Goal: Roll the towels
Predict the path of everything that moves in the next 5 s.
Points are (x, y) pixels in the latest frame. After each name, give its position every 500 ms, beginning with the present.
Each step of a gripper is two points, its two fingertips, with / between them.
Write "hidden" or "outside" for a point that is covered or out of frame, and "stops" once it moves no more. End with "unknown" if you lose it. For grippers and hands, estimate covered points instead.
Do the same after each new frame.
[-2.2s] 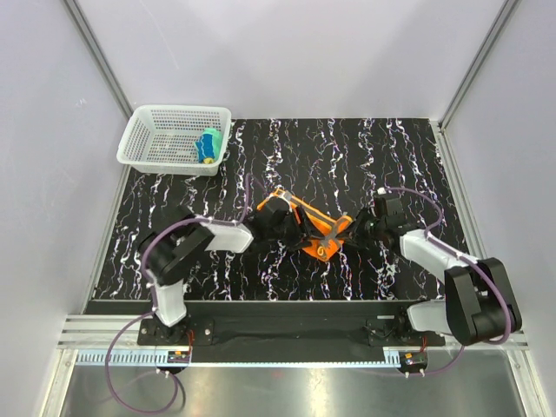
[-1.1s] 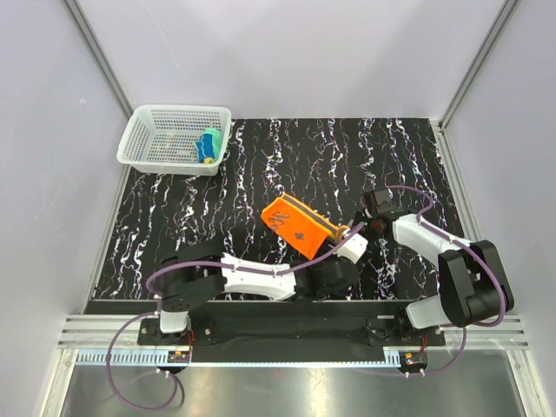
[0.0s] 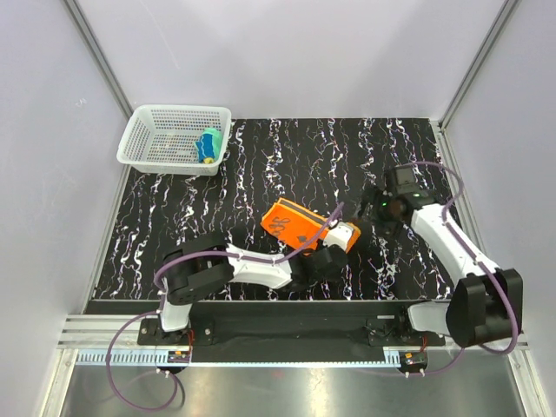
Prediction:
orange towel: (309, 228) (311, 232) (315, 234) (316, 234) (313, 232) (310, 230) (309, 231) (309, 229) (305, 231) (313, 235) (321, 238)
robot's left gripper: (335, 260)/(336, 260) (333, 257)/(334, 258) (333, 256)/(334, 256) (331, 256)/(332, 254) (315, 241)/(331, 240) (323, 251)/(342, 262) (330, 258)/(333, 260) (328, 259)/(331, 260) (317, 253)/(319, 254) (328, 257)/(330, 256) (334, 259)/(336, 258)
robot's right gripper: (353, 221)/(377, 234) (351, 228)/(366, 242) (341, 243)/(352, 256) (335, 247)/(340, 252) (335, 246)/(339, 248) (336, 248)/(339, 250) (335, 250)/(342, 255) (352, 222)/(374, 236) (352, 218)/(371, 231) (339, 236)/(353, 251) (331, 246)/(340, 254)

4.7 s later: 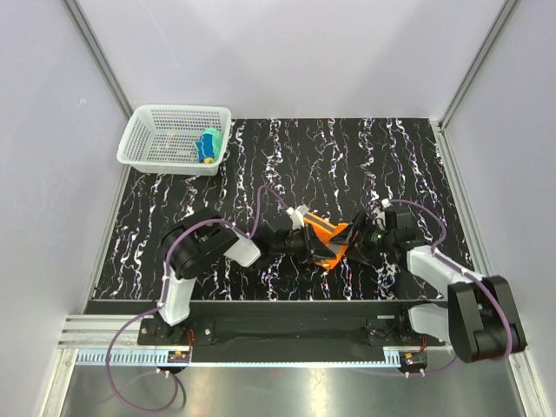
orange towel: (320, 238) (321, 239) (318, 237) (316, 236) (316, 236) (317, 236) (322, 240) (327, 240) (330, 241) stops
robot's left gripper: (334, 257)/(335, 256) (331, 261)/(335, 258) (312, 240)/(326, 242) (325, 253)/(343, 266) (331, 259)/(332, 260) (329, 261)/(331, 262) (320, 256)/(322, 256) (326, 253)/(327, 253) (331, 255)/(332, 254) (332, 256)/(333, 254) (320, 257)/(330, 254)
robot's right gripper: (331, 241)/(346, 254) (332, 247)/(337, 251) (332, 247)/(336, 250) (330, 250)/(335, 253) (332, 253)/(336, 256) (339, 226)/(361, 240) (352, 223)/(370, 237) (338, 240)/(353, 253) (329, 243)/(345, 254) (334, 243)/(348, 253) (337, 248)/(343, 251)

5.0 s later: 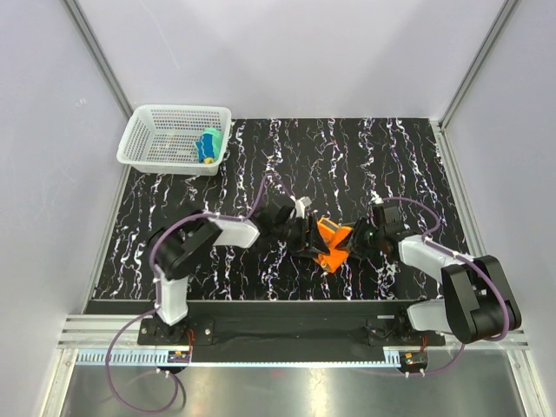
orange towel: (331, 244) (328, 240) (330, 239) (333, 238) (336, 242) (336, 239) (333, 233) (333, 230) (332, 228) stops
robot's left gripper: (319, 256)/(330, 253) (327, 253)/(343, 267) (340, 264)/(343, 268) (342, 263)/(342, 264) (328, 264)/(329, 264) (326, 252)/(336, 257) (314, 250)/(328, 259) (314, 236)/(329, 247) (309, 223)/(324, 231) (313, 221)/(328, 229) (304, 217)/(319, 225)
robot's right gripper: (338, 248)/(343, 251) (340, 249)/(345, 252) (342, 250)/(347, 253) (343, 237)/(366, 250) (357, 223)/(378, 238) (345, 241)/(362, 254) (345, 241)/(363, 255) (347, 241)/(366, 256) (337, 232)/(357, 247) (338, 235)/(349, 243) (339, 237)/(342, 240)

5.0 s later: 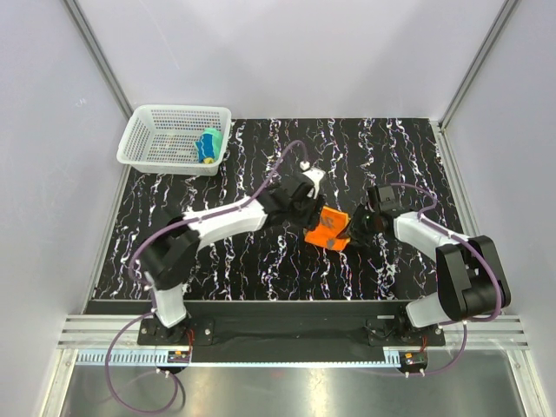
orange towel: (328, 228) (320, 237) (311, 244) (301, 247) (295, 244) (290, 240) (279, 236) (262, 235) (251, 232) (235, 267) (227, 267)
robot's left gripper: (302, 216)/(318, 223) (277, 241)/(294, 240) (289, 248)/(304, 243) (290, 257)/(306, 252) (274, 258)/(297, 250) (266, 263)/(288, 255) (252, 257)/(274, 248) (245, 255)/(264, 243) (237, 248)/(254, 236) (231, 227)/(245, 217) (213, 217)/(234, 205)
robot's right gripper: (338, 238)/(342, 241) (327, 247)/(329, 250) (318, 258)/(320, 261) (305, 255)/(307, 258) (301, 253)/(302, 256) (294, 252)/(295, 255) (280, 245)/(281, 248) (270, 244)/(271, 247) (258, 240)/(259, 243) (230, 283)/(231, 285) (235, 281)/(235, 284)

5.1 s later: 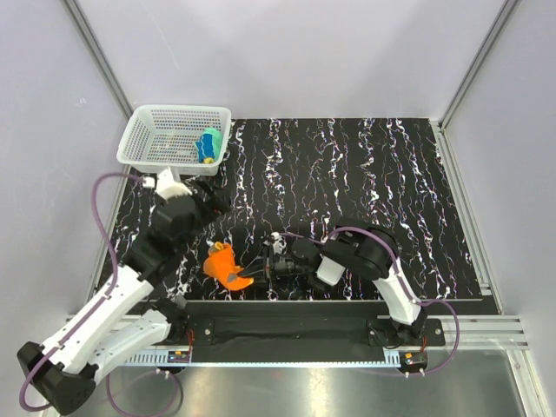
orange towel: (226, 267) (220, 250) (214, 233) (205, 226) (194, 227) (189, 223) (198, 211) (235, 210) (244, 210) (245, 208) (248, 198)
robot's left gripper: (206, 203)/(229, 190) (208, 222)/(233, 213) (204, 235)/(231, 225) (200, 237)/(226, 228) (197, 222)/(221, 217) (198, 211)/(204, 210) (206, 199)/(212, 199) (251, 204)/(255, 204) (253, 206)/(259, 206) (245, 212)/(265, 210) (257, 205)/(275, 203)
robot's right gripper: (236, 277)/(237, 280) (229, 255)/(229, 257) (220, 243)/(220, 245) (214, 236)/(214, 239) (195, 243)/(195, 246) (192, 233)/(191, 252) (241, 215)/(241, 236) (234, 197)/(231, 213) (243, 208)/(242, 221) (244, 214)/(243, 225) (243, 214)/(243, 224)

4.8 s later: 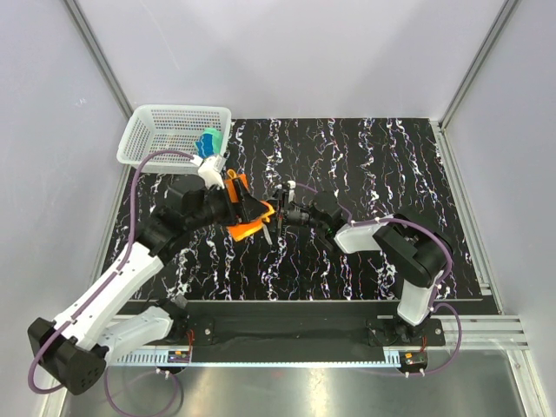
orange towel: (245, 207) (252, 189) (234, 175) (207, 150) (184, 116) (181, 129) (178, 143) (165, 149) (157, 149) stops
white plastic basket: (175, 139) (175, 139) (175, 139) (175, 139) (174, 139) (170, 139) (166, 140) (163, 140) stops
blue and green rolled towel: (208, 145) (208, 145) (208, 145) (208, 145) (208, 145) (205, 145) (203, 145) (199, 146) stops
robot's left gripper: (248, 210)/(268, 209) (267, 195)/(276, 194) (264, 190)/(268, 190) (218, 153)/(222, 152) (194, 129)/(197, 127) (193, 157)/(199, 153) (178, 157)/(201, 152) (150, 160)/(173, 152) (144, 162)/(167, 153) (134, 147)/(160, 139) (125, 140)/(155, 131)
robot's right gripper: (244, 214)/(244, 224) (237, 220)/(237, 229) (240, 225)/(241, 234) (279, 209)/(278, 215) (279, 222)/(280, 228) (277, 228)/(278, 234) (276, 229)/(278, 235) (276, 228)/(278, 234) (276, 228)/(277, 234) (276, 228)/(278, 234) (274, 215)/(281, 223)

